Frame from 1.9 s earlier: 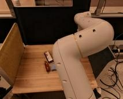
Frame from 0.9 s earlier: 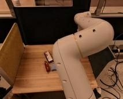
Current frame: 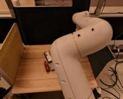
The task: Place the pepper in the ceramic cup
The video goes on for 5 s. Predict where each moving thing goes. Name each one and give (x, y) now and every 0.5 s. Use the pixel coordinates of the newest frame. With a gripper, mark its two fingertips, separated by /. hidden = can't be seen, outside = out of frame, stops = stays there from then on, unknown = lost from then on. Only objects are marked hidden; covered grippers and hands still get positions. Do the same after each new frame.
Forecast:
robot gripper: (72, 44)/(84, 44) (63, 46)/(74, 46) (58, 48)/(70, 48) (56, 51)/(68, 51) (52, 54)/(63, 54) (48, 56)/(59, 56) (44, 57)/(55, 57) (42, 58)/(54, 58) (42, 59)/(53, 59) (41, 61)/(52, 60) (40, 63)/(51, 61)

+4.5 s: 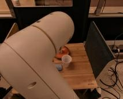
blue sponge: (57, 67) (57, 67) (56, 67) (56, 67) (56, 67) (56, 67) (54, 65) (55, 65) (55, 65) hidden hidden
robot gripper: (41, 61)/(52, 60) (40, 63)/(51, 61) (40, 65)/(50, 63) (41, 66)/(51, 64) (41, 67)/(52, 64) (42, 68)/(52, 65) (44, 66)/(49, 65) (45, 63)/(49, 62) (52, 59)/(56, 58) (60, 54)/(63, 53) (63, 53)/(67, 52)

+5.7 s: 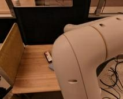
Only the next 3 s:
robot gripper: (67, 52)/(71, 51) (67, 54)/(71, 53) (66, 56)/(70, 55) (66, 58)/(70, 57) (65, 59)/(69, 58) (63, 59)/(71, 58) (63, 59)/(72, 57)

